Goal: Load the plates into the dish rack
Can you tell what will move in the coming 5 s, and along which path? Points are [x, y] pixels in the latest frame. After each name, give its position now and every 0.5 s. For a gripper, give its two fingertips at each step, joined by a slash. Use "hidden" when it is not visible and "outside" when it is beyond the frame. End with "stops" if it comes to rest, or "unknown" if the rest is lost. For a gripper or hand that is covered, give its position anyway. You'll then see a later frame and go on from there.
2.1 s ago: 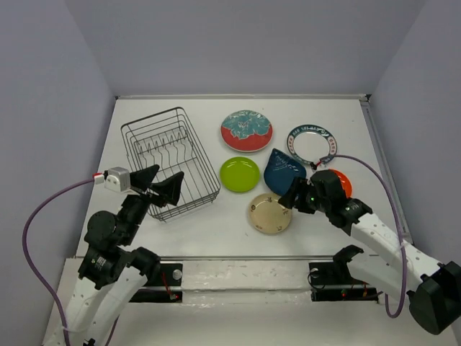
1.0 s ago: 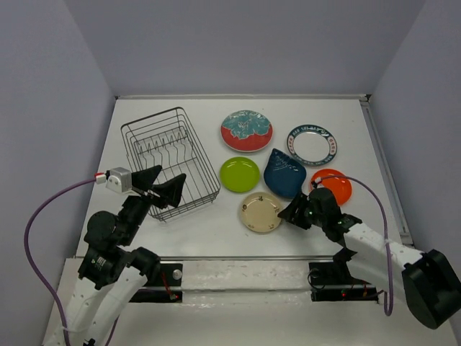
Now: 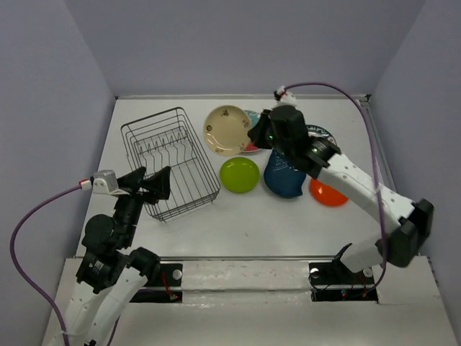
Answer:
beige patterned plate: [228, 130] hidden hidden hidden hidden [175, 121] [165, 121] [164, 118] [170, 120] [176, 122] [175, 124]
left gripper: [145, 167]/[170, 167] [131, 172]/[154, 165] [120, 177]/[140, 165] [120, 177]/[141, 165] [120, 177]/[142, 166] [120, 177]/[143, 165] [121, 177]/[143, 165] [122, 176]/[144, 165] [123, 176]/[146, 164] stops
right gripper: [248, 134]/[251, 138] [210, 129]/[214, 131] [181, 133]/[186, 133] [179, 142]/[183, 141] [177, 148]/[182, 147] [179, 130]/[185, 129] [170, 132]/[176, 131] [169, 130]/[175, 129] [175, 132]/[181, 130] [181, 133]/[187, 132] [180, 135]/[186, 133]

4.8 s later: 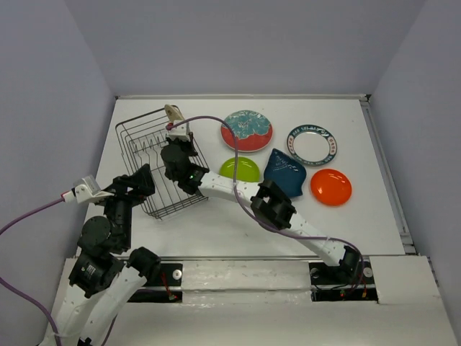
beige patterned plate: [176, 123] [174, 125] [172, 127] [163, 126] [170, 116] [174, 114] [171, 121] [171, 129] [176, 139] [176, 142] [164, 148]
wire dish rack: [165, 161] [163, 161] [161, 162] [161, 162] [161, 162] [161, 162] [161, 162] [161, 162] [161, 162] [160, 163] [158, 172]
right gripper: [181, 134]/[187, 133] [179, 136]/[185, 134] [177, 138]/[183, 136] [169, 137]/[175, 135] [175, 128]/[181, 127] [178, 127]/[184, 126] [175, 133]/[181, 131] [172, 141]/[178, 139] [180, 144]/[191, 142] [191, 166]/[198, 168] [202, 168]/[208, 172]

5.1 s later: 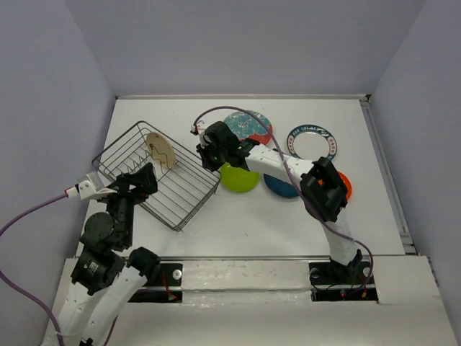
beige patterned plate: [161, 150] [169, 145] [184, 134] [184, 134] [184, 134] [184, 134] [184, 134] hidden hidden hidden hidden
lime green plate: [240, 174] [240, 174] [240, 174] [240, 174] [240, 174] [240, 169] [217, 104] [193, 107] [177, 115] [177, 122] [178, 125]
wire dish rack: [157, 174] [162, 169] [169, 156] stops
right gripper: [204, 165]/[210, 169] [207, 166]/[213, 171] [210, 164]/[215, 168] [233, 172]/[242, 183] [248, 184]/[255, 192] [251, 179]/[255, 183] [229, 114]/[233, 115] [201, 117]/[206, 116] [180, 124]/[187, 123] [181, 130]/[187, 129] [181, 133]/[188, 131]

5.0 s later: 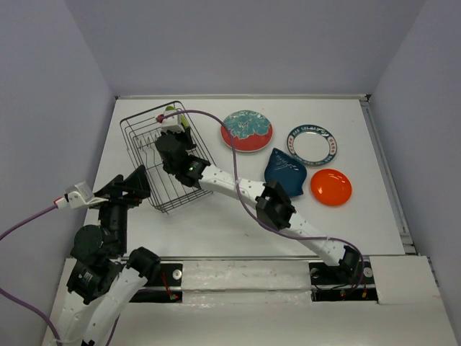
lime green plate: [178, 125] [178, 128] [181, 123] [179, 128] [178, 136] stops
dark blue shell-shaped plate: [285, 174] [285, 174] [285, 174] [285, 174] [285, 174] [285, 174] [285, 174] [286, 167] [245, 156] [240, 159] [234, 162]
left gripper: [120, 174]/[143, 165] [120, 174]/[144, 165] [120, 174]/[144, 165] [120, 174]/[144, 165] [122, 174]/[145, 164] [125, 173]/[149, 165] [128, 172]/[151, 165] [141, 169]/[164, 165] [171, 162]/[200, 170] [161, 171]/[182, 177] [151, 179]/[164, 184]
right gripper: [181, 133]/[188, 131] [181, 134]/[189, 133] [184, 130]/[191, 129] [182, 133]/[189, 132] [175, 128]/[189, 127] [254, 164]/[266, 172] [291, 187]/[300, 195] [294, 183]/[297, 187] [261, 171]/[265, 174] [258, 172]/[262, 175] [255, 173]/[259, 176]

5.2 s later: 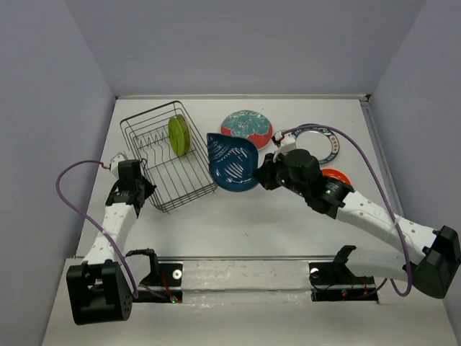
dark blue shell-shaped plate: [232, 163] [219, 158] [200, 150] [184, 144] [169, 133] [166, 130] [165, 140] [168, 149] stops
wire dish rack: [169, 156] [170, 160] [171, 163] [172, 162] [172, 162] [172, 162] [172, 162] [175, 163] [179, 164] stops
left gripper: [146, 183]/[156, 187] [151, 189]/[162, 194] [144, 179]/[165, 185] [129, 163]/[159, 165] [123, 161]/[150, 155] [126, 166]/[153, 160] [125, 168]/[150, 161] [122, 169]/[148, 160] [124, 168]/[149, 159] [130, 167]/[156, 159] [132, 167]/[158, 159]
right gripper: [254, 174]/[257, 177] [241, 164]/[244, 167] [219, 148]/[223, 151] [193, 142]/[198, 144] [171, 142]/[177, 140] [170, 143]/[176, 141] [170, 152]/[177, 149] [189, 146]/[199, 147] [232, 129]/[244, 137] [257, 144]/[267, 151] [260, 140]/[266, 146]

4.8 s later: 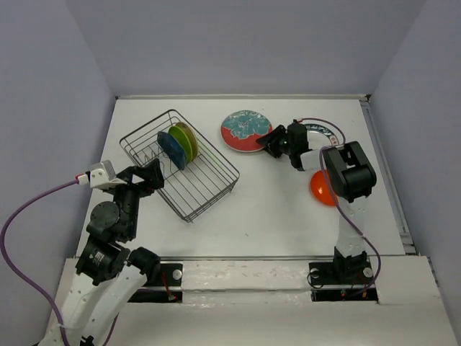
red and teal floral plate: [246, 131] [250, 131] [202, 112] [173, 123] [160, 125] [158, 128] [156, 142] [153, 141] [153, 136] [156, 150] [158, 151]
left gripper: [132, 167]/[158, 159] [132, 167]/[158, 159] [117, 171]/[142, 160] [112, 172]/[137, 161] [109, 174]/[134, 161] [107, 175]/[131, 162] stops
right gripper: [256, 141]/[264, 149] [265, 138]/[269, 142] [222, 121]/[226, 125] [182, 135]/[187, 134] [163, 139]/[169, 136] [161, 141]/[167, 139] [158, 152]/[164, 149] [157, 151]/[163, 148] [155, 144]/[162, 140] [159, 155]/[166, 151] [165, 126]/[179, 124]

